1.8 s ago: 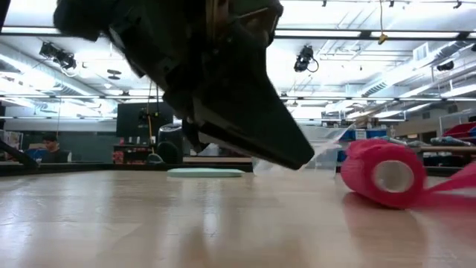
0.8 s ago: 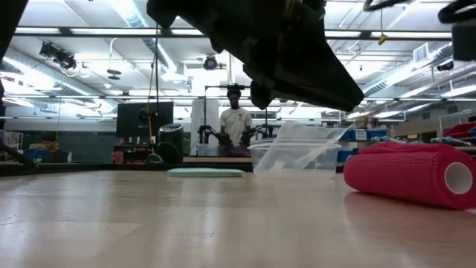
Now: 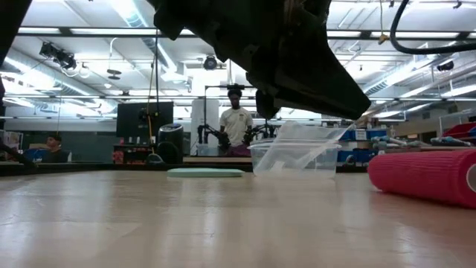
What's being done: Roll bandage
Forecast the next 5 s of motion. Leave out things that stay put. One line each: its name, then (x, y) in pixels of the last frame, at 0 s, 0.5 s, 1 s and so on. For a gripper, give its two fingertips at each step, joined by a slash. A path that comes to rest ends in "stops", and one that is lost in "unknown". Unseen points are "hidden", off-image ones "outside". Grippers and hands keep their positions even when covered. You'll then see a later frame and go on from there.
red bandage roll: (431, 176) (433, 177) (433, 177) (406, 177) (380, 177) (334, 177) (277, 173) (259, 172) stops
robot's left gripper: (361, 113)/(367, 107) (362, 112)/(368, 106) (381, 102)/(389, 94) (397, 111)/(407, 105) (327, 183)/(333, 183) (339, 152)/(347, 152) (253, 38)/(255, 25) outside (281, 76)/(286, 73) (263, 128)/(266, 131) (265, 155)/(268, 157)
robot's right gripper: outside outside (446, 140)/(435, 136) outside/(470, 173) (406, 201)/(397, 196) (348, 190)/(342, 187) (288, 169)/(285, 170) (276, 163)/(274, 165) (311, 169)/(308, 169) (358, 208)/(353, 205) (394, 210)/(385, 208)

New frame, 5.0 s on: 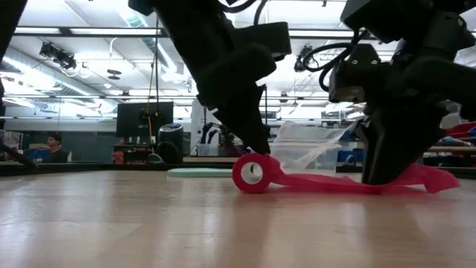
red bandage roll: (258, 173) (258, 173) (258, 174) (252, 174) (245, 174) (242, 174) stops
robot's left gripper: (265, 155)/(268, 157) (275, 175)/(278, 178) (269, 179)/(272, 182) (266, 181)/(267, 185) (259, 185)/(260, 190) (258, 186)/(259, 191) (268, 183)/(270, 188) (271, 182)/(273, 186) stops
robot's right gripper: (394, 210)/(385, 208) (440, 215)/(427, 214) outside outside outside outside outside outside (475, 174)/(458, 175) outside outside

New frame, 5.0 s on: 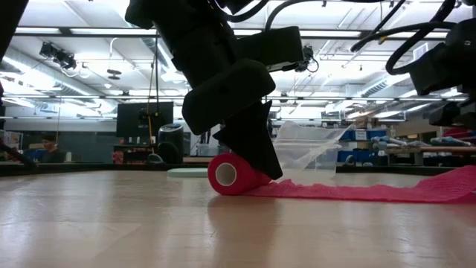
red bandage roll: (239, 174) (243, 174) (240, 173) (241, 173) (251, 173) (269, 176) (276, 176) (269, 176) (263, 175) (274, 176) (306, 178)
robot's left gripper: (272, 181)/(274, 185) (282, 177)/(284, 180) (291, 133)/(293, 135) (236, 145)/(235, 149) (252, 154)/(252, 159) (286, 162)/(288, 167) (315, 180)/(319, 186) (303, 147)/(305, 151) (279, 127)/(278, 131) (284, 164)/(284, 169) (358, 187)/(365, 193)
robot's right gripper: outside outside/(468, 157) (437, 145)/(426, 145) (414, 136)/(405, 136) (423, 155)/(413, 157) outside/(470, 176) outside outside outside/(466, 169) outside outside

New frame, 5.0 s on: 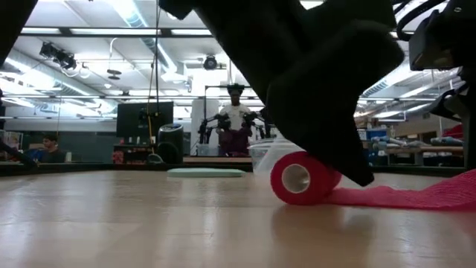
red bandage roll: (306, 178) (306, 176) (307, 177) (340, 178) (340, 178) (342, 177) (351, 179) (356, 179) stops
robot's left gripper: (358, 187)/(365, 193) (372, 72)/(378, 71) (318, 151)/(319, 154) (375, 175)/(382, 179) (388, 123)/(396, 123) (349, 151)/(354, 154) (358, 166)/(363, 169) stops
robot's right gripper: outside outside/(467, 168) outside outside outside outside outside outside outside outside outside

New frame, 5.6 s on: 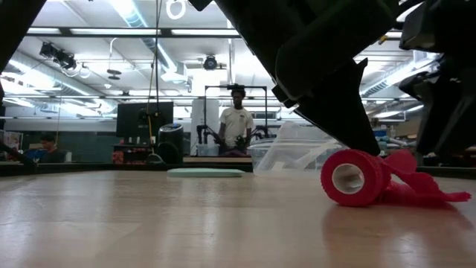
robot's left gripper: (361, 163)/(367, 167) (362, 163)/(367, 167) (360, 164)/(365, 167) (359, 164)/(365, 168) (358, 165)/(363, 169) (360, 164)/(365, 167) (359, 160)/(365, 163) (361, 160)/(367, 163) (357, 160)/(362, 164) (369, 157)/(377, 159) (354, 164)/(361, 165)
robot's right gripper: (439, 156)/(420, 154) (423, 160)/(400, 157) (471, 169)/(470, 169) outside outside (457, 115)/(438, 116) (413, 176)/(390, 171) (400, 152)/(381, 139) (382, 155)/(367, 144) (456, 111)/(439, 109) outside

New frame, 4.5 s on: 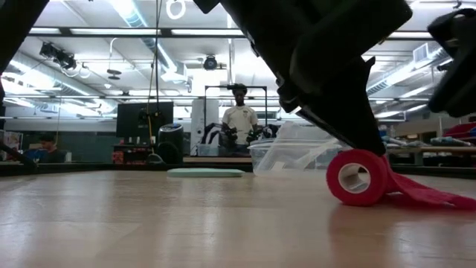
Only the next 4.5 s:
red bandage roll: (360, 177) (356, 176) (351, 175) (358, 175) (358, 175) (356, 176) (354, 176) (354, 176) (352, 176) (349, 176)
robot's left gripper: (369, 157)/(377, 159) (354, 164)/(361, 165) (346, 167)/(353, 168) (358, 164)/(365, 164) (359, 164)/(367, 164) (359, 165)/(366, 165) (356, 166)/(363, 167) (355, 167)/(362, 168) (353, 168)/(360, 169) (344, 172)/(351, 173)
robot's right gripper: (456, 111)/(439, 109) outside (443, 138)/(426, 141) (452, 197)/(428, 188) (451, 230)/(437, 221) outside outside outside (469, 175)/(460, 174) outside

